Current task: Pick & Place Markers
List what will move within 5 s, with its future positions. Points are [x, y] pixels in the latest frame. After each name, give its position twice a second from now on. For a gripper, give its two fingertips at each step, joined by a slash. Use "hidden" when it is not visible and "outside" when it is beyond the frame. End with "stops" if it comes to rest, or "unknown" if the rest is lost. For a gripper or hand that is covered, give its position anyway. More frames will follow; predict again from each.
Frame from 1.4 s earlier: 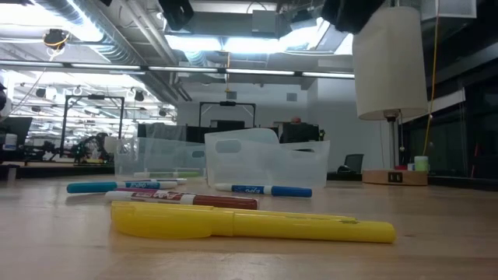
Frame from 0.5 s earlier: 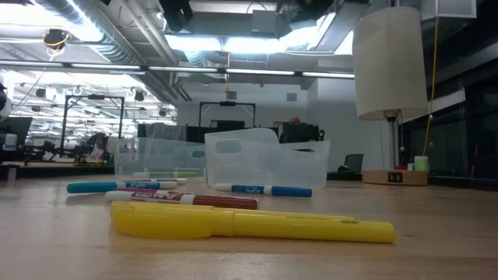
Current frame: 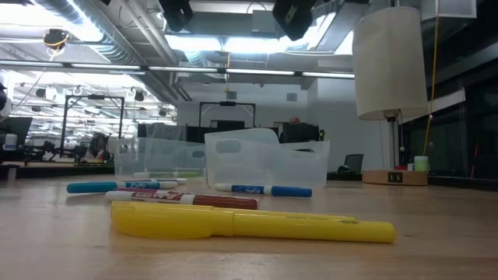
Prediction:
robot's right gripper: outside [281, 14]/[281, 14] [298, 53]/[298, 53] [306, 76]/[306, 76] [306, 111]/[306, 111] [300, 152]/[301, 152] [289, 148]/[294, 152] [274, 162]/[285, 165] [264, 179]/[278, 181] [262, 178]/[276, 179] [259, 193]/[273, 194]

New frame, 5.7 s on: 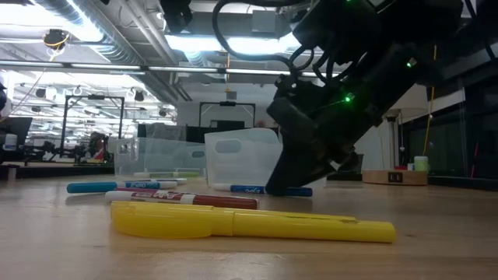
blue Expo marker: [264, 190] [261, 190] [260, 190] [232, 156] [220, 81] hidden hidden hidden hidden hidden hidden
robot's right gripper: [265, 196]/[270, 196] [266, 200]/[269, 200] [263, 196]/[266, 197] [233, 154]/[236, 157] [215, 73]/[218, 77] [237, 20]/[240, 23] outside outside outside outside outside

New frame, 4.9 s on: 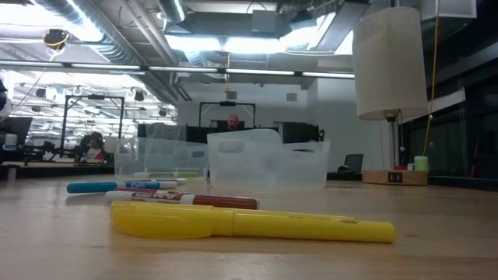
robot's right gripper: outside outside outside outside outside outside outside outside [359, 10]/[359, 10] [374, 40]/[374, 40] [391, 34]/[391, 34]

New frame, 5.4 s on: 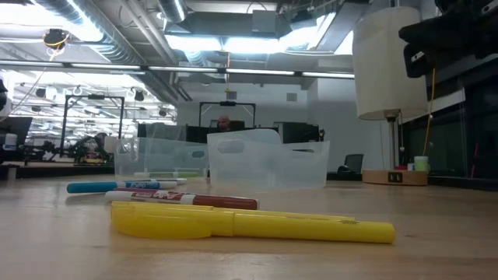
blue Expo marker: hidden hidden hidden hidden hidden hidden [226, 40] [210, 65] [180, 98] [165, 122] [160, 139]
robot's left gripper: outside outside outside outside outside outside [237, 9]/[238, 7] [217, 63]/[218, 62] [185, 98]/[186, 97] [173, 114]/[175, 113] [171, 144]/[172, 144]
robot's right gripper: [399, 40]/[399, 41] [403, 50]/[403, 50] [402, 68]/[402, 68] [401, 83]/[401, 83] [402, 98]/[401, 98] [400, 98]/[396, 99] stops

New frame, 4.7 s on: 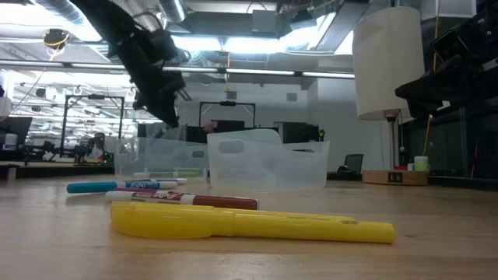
blue Expo marker: [164, 130] [158, 145] [156, 150] [159, 165] [160, 171] stops
robot's left gripper: [173, 127]/[175, 127] [170, 151]/[171, 151] [167, 157]/[168, 156] [165, 157]/[170, 156] [177, 137]/[181, 135] [189, 101]/[192, 96] [193, 83]/[197, 73] [190, 67]/[195, 48] [176, 53]/[180, 28] [142, 46]/[147, 17] [118, 104]/[128, 83]

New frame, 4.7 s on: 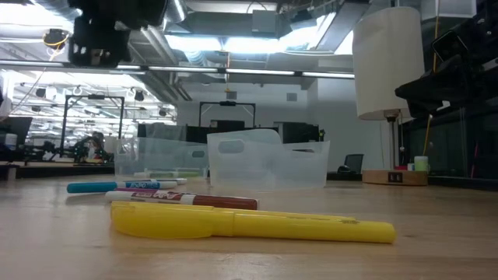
robot's left gripper: [128, 63]/[136, 37] [112, 127]/[125, 110] [105, 139]/[116, 133] [114, 136]/[125, 133] [118, 134]/[130, 129] [139, 122]/[146, 114] [97, 158]/[109, 144] [110, 146]/[119, 142] [114, 155]/[126, 156] [107, 171]/[119, 172] [113, 171]/[125, 172]

